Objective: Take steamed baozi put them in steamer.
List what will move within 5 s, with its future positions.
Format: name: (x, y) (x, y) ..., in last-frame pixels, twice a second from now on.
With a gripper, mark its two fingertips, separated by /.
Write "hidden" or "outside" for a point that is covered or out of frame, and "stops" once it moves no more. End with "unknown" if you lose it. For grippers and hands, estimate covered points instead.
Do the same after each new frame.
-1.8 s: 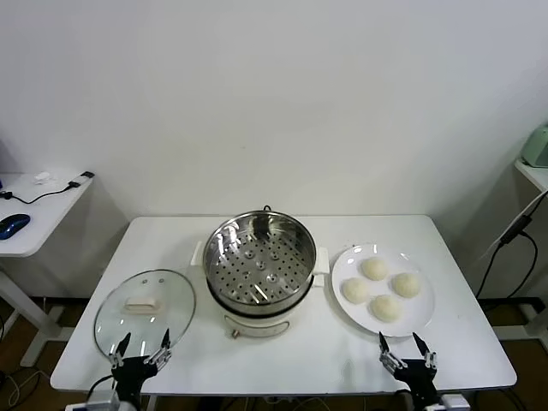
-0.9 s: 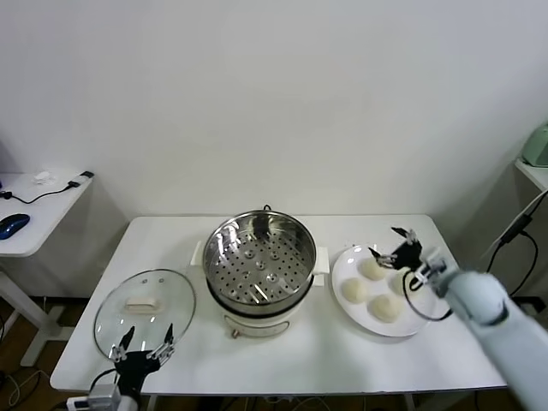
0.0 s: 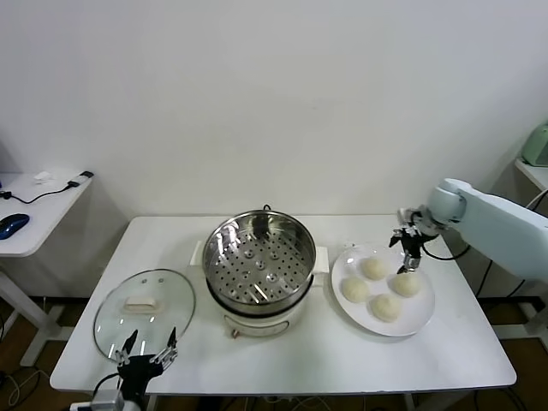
white steamed baozi: (374, 268) (374, 268) (373, 267) (361, 237) (325, 217) (274, 234) (266, 237) (259, 240) stops
robot's left gripper: (136, 332)/(173, 329) (140, 334)/(177, 331) (142, 338)/(178, 335) (144, 339)/(181, 337) (147, 334)/(184, 333) (145, 335)/(182, 333) (146, 334)/(183, 333) stops
robot's right gripper: (389, 247)/(394, 273) (376, 254)/(381, 278) (374, 260)/(377, 278) (368, 226)/(375, 245) (291, 205)/(310, 221) (261, 235)/(284, 241) (253, 237)/(275, 242) (249, 232)/(279, 240) (298, 201)/(325, 219) (370, 246)/(384, 276) (367, 272)/(372, 302)

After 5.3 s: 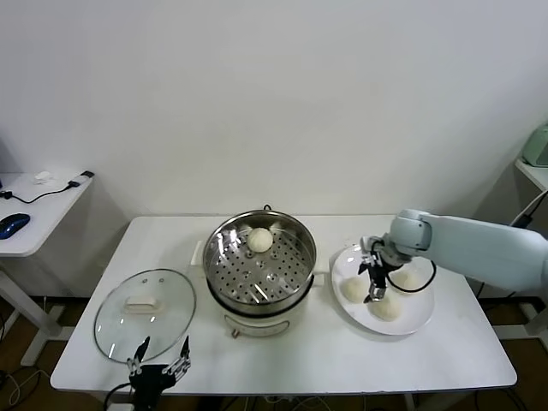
white steamed baozi: (355, 289) (355, 289) (352, 253) (335, 227) (258, 234) (237, 259) (233, 263) stops
robot's left gripper: (148, 339)/(186, 337) (150, 340)/(188, 339) (151, 339)/(189, 338) (152, 334)/(190, 334) (155, 335)/(193, 336) (157, 335)/(195, 336) (158, 335)/(196, 337) (161, 334)/(199, 335) (158, 335)/(195, 336) stops
robot's right gripper: (362, 276)/(366, 305) (357, 279)/(360, 302) (366, 259)/(369, 279) (324, 208)/(326, 230) (256, 229)/(257, 252) (240, 250)/(241, 272) (241, 243)/(243, 274) (312, 218)/(321, 248) (387, 260)/(397, 292) (392, 286)/(399, 316) (388, 294)/(393, 323)

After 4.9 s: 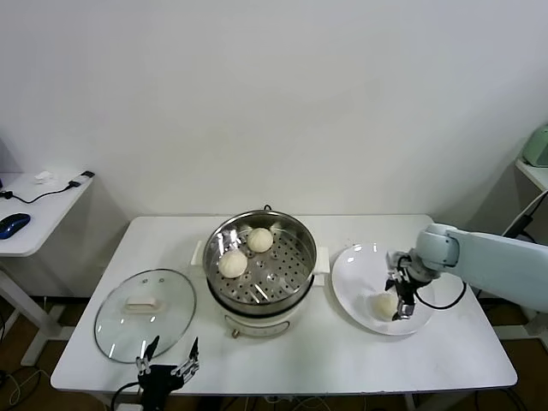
white steamed baozi: (386, 307) (382, 289) (370, 254) (302, 240) (270, 276) (257, 287) stops
robot's right gripper: (389, 293)/(394, 323) (386, 293)/(390, 316) (367, 243)/(375, 266) (287, 238)/(308, 257) (256, 275)/(282, 283) (245, 286)/(272, 292) (246, 266)/(280, 274) (320, 209)/(347, 231) (397, 234)/(413, 261) (407, 259)/(418, 286) (403, 269)/(412, 294)

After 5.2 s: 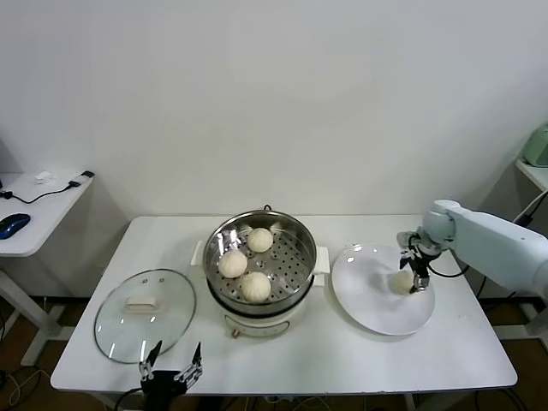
white steamed baozi: (406, 283) (406, 280) (367, 271) (328, 263) (289, 254) (288, 261) stops
robot's left gripper: (160, 343)/(198, 343) (161, 342)/(198, 343) (163, 335)/(201, 336) (165, 329)/(203, 331) (163, 329)/(201, 331) (163, 328)/(201, 330) (161, 327)/(199, 329) (158, 319)/(196, 320) (155, 306)/(193, 308) (122, 290)/(165, 294) (113, 297)/(143, 310)
robot's right gripper: (404, 270)/(413, 295) (406, 270)/(413, 290) (372, 228)/(378, 249) (303, 225)/(309, 248) (292, 245)/(296, 266) (288, 248)/(293, 274) (280, 218)/(283, 249) (319, 159)/(301, 184) (385, 182)/(357, 196) (414, 263)/(384, 268) (417, 294)/(385, 295)

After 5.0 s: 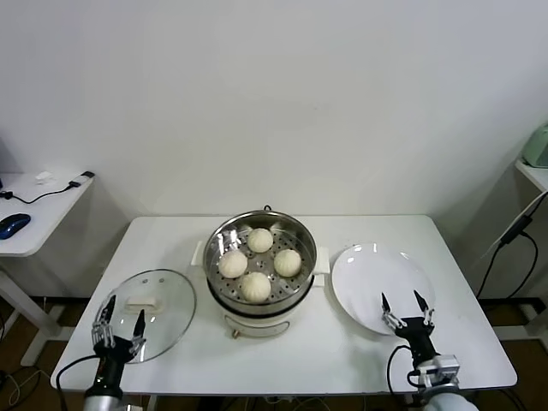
glass lid with white handle: (145, 315) (145, 315) (145, 315) (144, 315) (143, 316) (127, 303) (165, 280) (204, 257) (248, 248) (263, 252) (261, 254)
robot's left gripper: (113, 297)/(143, 310) (122, 299)/(138, 315) (130, 289)/(140, 306) (134, 289)/(141, 302) (136, 295)/(138, 297) (121, 282)/(122, 284) (111, 240)/(112, 242) (177, 223)/(179, 225) (237, 219)/(238, 221) (254, 224)/(254, 226) (251, 228)/(252, 231)
robot's right gripper: (417, 294)/(385, 295) (420, 301)/(386, 301) (421, 306)/(387, 305) (418, 304)/(384, 303) (416, 302)/(382, 300) (420, 297)/(385, 295) (420, 294)/(385, 293) (414, 294)/(380, 294) (415, 292)/(381, 291) (417, 289)/(383, 287) (418, 288)/(383, 285)

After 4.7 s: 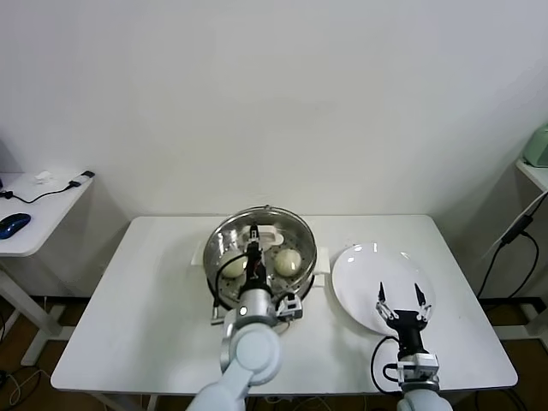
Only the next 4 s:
robot's left gripper: (253, 225)/(254, 227) (253, 229)/(253, 231) (253, 228)/(254, 230) (254, 232)/(255, 234) (254, 229)/(255, 238) (243, 224)/(255, 248) (167, 224)/(204, 240) (123, 275)/(160, 277) (123, 300)/(159, 299)
robot's right gripper: (418, 288)/(383, 285) (417, 288)/(382, 286) (416, 290)/(381, 287) (414, 290)/(380, 288) (412, 288)/(377, 287) (404, 287)/(370, 286) (400, 291)/(367, 290) (403, 297)/(369, 296) (404, 300)/(370, 299)

